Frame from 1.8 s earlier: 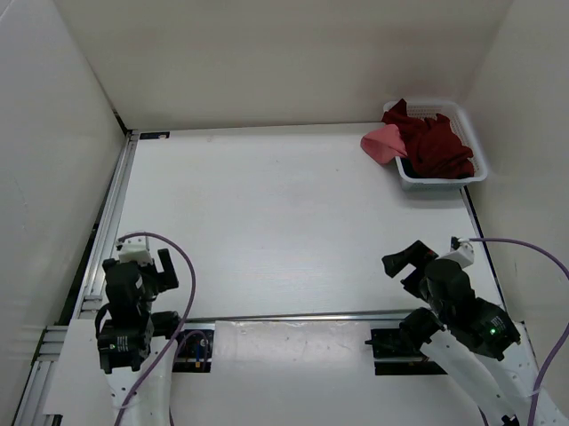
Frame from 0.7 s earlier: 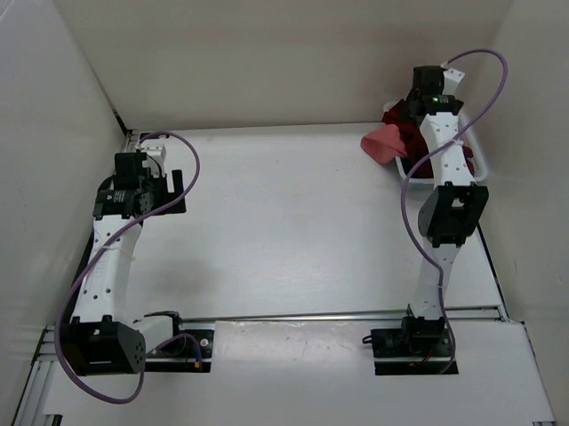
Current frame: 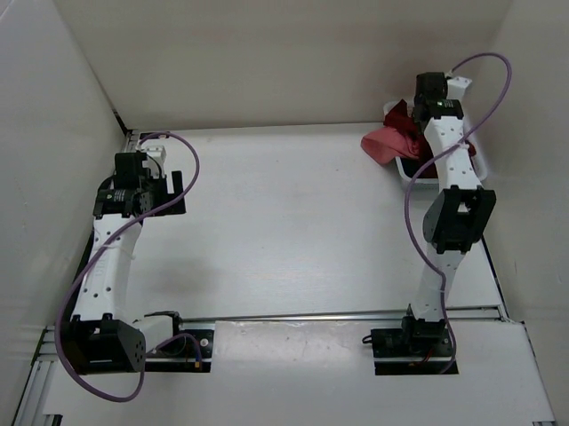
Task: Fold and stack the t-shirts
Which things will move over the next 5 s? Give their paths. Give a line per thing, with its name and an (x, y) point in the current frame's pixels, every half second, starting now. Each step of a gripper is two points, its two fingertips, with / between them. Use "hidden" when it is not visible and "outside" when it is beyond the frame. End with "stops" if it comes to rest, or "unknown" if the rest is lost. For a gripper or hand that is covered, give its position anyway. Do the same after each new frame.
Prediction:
dark red t-shirt: (429, 137) (358, 186) (288, 235) (244, 256) (251, 223) (257, 191) (272, 179) (306, 187) (287, 212) (259, 225) (260, 225)
robot's left gripper: (152, 208)/(183, 206) (146, 206)/(178, 204) (135, 198)/(168, 195) (165, 226)/(194, 227) (197, 217)/(219, 220) (197, 211)/(197, 211) (143, 113)/(143, 113) (149, 174)/(149, 174) (184, 198)/(184, 198) (188, 224)/(188, 224) (167, 237)/(168, 237)
robot's right gripper: (440, 136)/(440, 136) (388, 54)/(388, 54) (299, 178)/(324, 179) (276, 264)/(298, 256) (283, 280)/(287, 278) (313, 216)/(313, 216) (371, 107)/(371, 107) (421, 105)/(421, 105) (337, 93)/(368, 93) (292, 252)/(320, 244) (277, 292)/(300, 289)

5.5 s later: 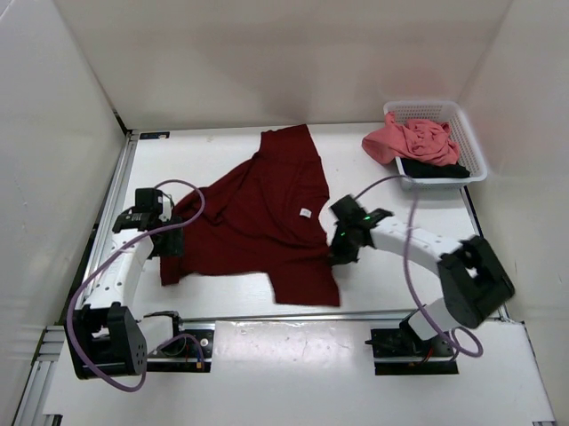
dark red t-shirt: (263, 224) (268, 224) (272, 224) (273, 224) (273, 224) (273, 224) (267, 217) (287, 178) (343, 166) (267, 182) (241, 251)
robot's left gripper: (153, 256)/(177, 254) (161, 267)/(188, 266) (174, 290)/(188, 294) (184, 285)/(200, 291) (190, 291)/(190, 291) (185, 284)/(185, 284) (171, 275)/(171, 275) (130, 94)/(130, 94) (210, 167)/(223, 169) (188, 167)/(212, 170) (171, 216)/(196, 217)
robot's right gripper: (330, 262)/(330, 262) (341, 267)/(364, 273) (344, 283)/(366, 288) (341, 285)/(362, 288) (342, 285)/(362, 289) (342, 283)/(368, 287) (344, 286)/(344, 286) (361, 94)/(361, 94) (323, 138)/(323, 138) (276, 69)/(276, 69) (330, 206)/(330, 206)

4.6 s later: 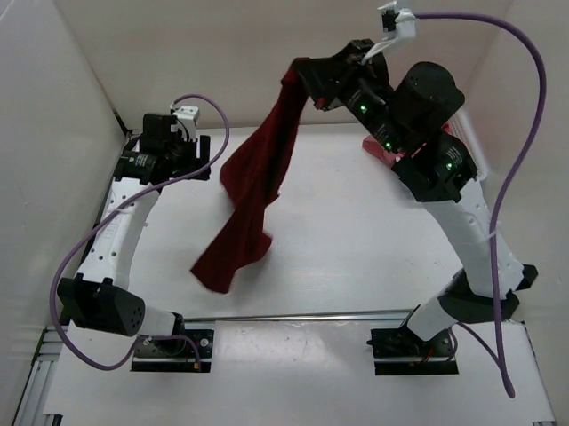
dark red t-shirt: (252, 185) (239, 263) (243, 262) (246, 260) (252, 235) (251, 222) (250, 222) (250, 222) (252, 158) (259, 171) (265, 214)
robot's left gripper: (185, 167)/(210, 170) (177, 223)/(200, 224) (184, 282)/(207, 291) (205, 241)/(222, 247) (209, 191)/(226, 195) (161, 183)/(179, 182) (169, 231)/(186, 228) (181, 236)/(181, 236) (151, 121)/(151, 121) (160, 172)/(160, 172) (162, 265)/(183, 260)
robot's right gripper: (293, 63)/(293, 63) (332, 218)/(332, 218) (362, 209)/(362, 209) (362, 220)/(362, 220) (358, 221)/(358, 221) (348, 216)/(348, 216) (345, 216)/(345, 216) (346, 216)/(346, 216) (355, 99)/(355, 99) (353, 191)/(353, 191) (348, 284)/(361, 288)

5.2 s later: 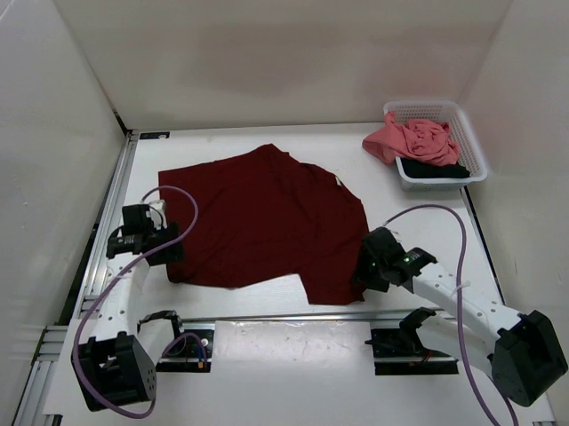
dark red t-shirt: (266, 225) (266, 225) (266, 225) (247, 176) (257, 191) (268, 210) (260, 211) (256, 210) stops
robot's left gripper: (161, 260)/(183, 256) (175, 272)/(189, 271) (181, 271)/(181, 271) (155, 136)/(155, 136) (142, 96)/(142, 96) (174, 231)/(174, 231) (170, 268)/(170, 268) (162, 256)/(162, 256) (156, 248)/(156, 248) (157, 247)/(159, 247) (143, 245)/(163, 241)
robot's right gripper: (352, 279)/(367, 285) (359, 278)/(374, 285) (356, 281)/(356, 281) (340, 161)/(340, 161) (366, 77)/(366, 77) (349, 256)/(349, 256) (349, 258)/(349, 258) (335, 188)/(335, 188) (327, 182)/(327, 182) (325, 183)/(325, 183) (324, 176)/(336, 177)

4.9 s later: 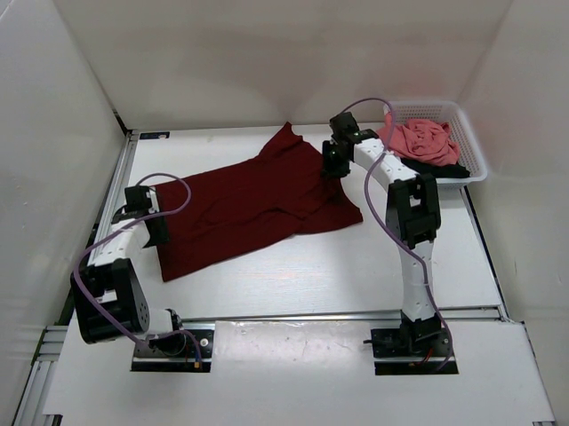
dark red t-shirt: (255, 207) (255, 207) (254, 206) (259, 222) (270, 250) (270, 250) (270, 250) (270, 250) (270, 251) (269, 251) (269, 266)
robot's left gripper: (149, 245)/(163, 242) (139, 262)/(167, 255) (165, 267)/(168, 266) (157, 269)/(157, 269) (138, 303)/(167, 296) (137, 214)/(161, 207) (147, 214)/(170, 207) (152, 212)/(171, 207) (160, 211)/(177, 206) (173, 211)/(173, 211) (164, 231)/(164, 231)
robot's right gripper: (322, 177)/(331, 178) (350, 206)/(364, 209) (354, 219)/(355, 219) (368, 264)/(368, 264) (374, 280)/(397, 300) (331, 152)/(355, 160) (311, 155)/(329, 166) (311, 170)/(311, 170) (316, 176)/(316, 176) (321, 172)/(321, 172) (342, 219)/(342, 219)

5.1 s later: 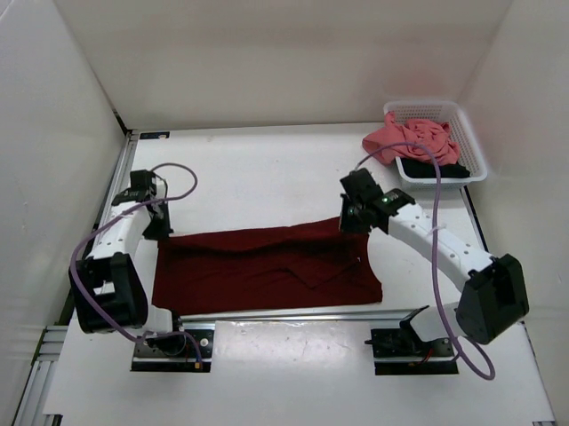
robot's left gripper: (165, 239)/(165, 239) (160, 256)/(160, 256) (154, 261)/(165, 259) (148, 232)/(172, 232) (237, 221)/(255, 231) (308, 247)/(318, 257) (316, 259)/(322, 266) (318, 266)/(318, 266) stops
robot's right gripper: (343, 230)/(343, 230) (343, 252)/(343, 252) (342, 275)/(342, 275) (342, 281)/(342, 281) (337, 284)/(352, 285) (352, 281)/(361, 285) (355, 286)/(364, 290) (355, 286)/(365, 291) (350, 287)/(362, 292) (344, 291)/(359, 296) (350, 291)/(350, 291)

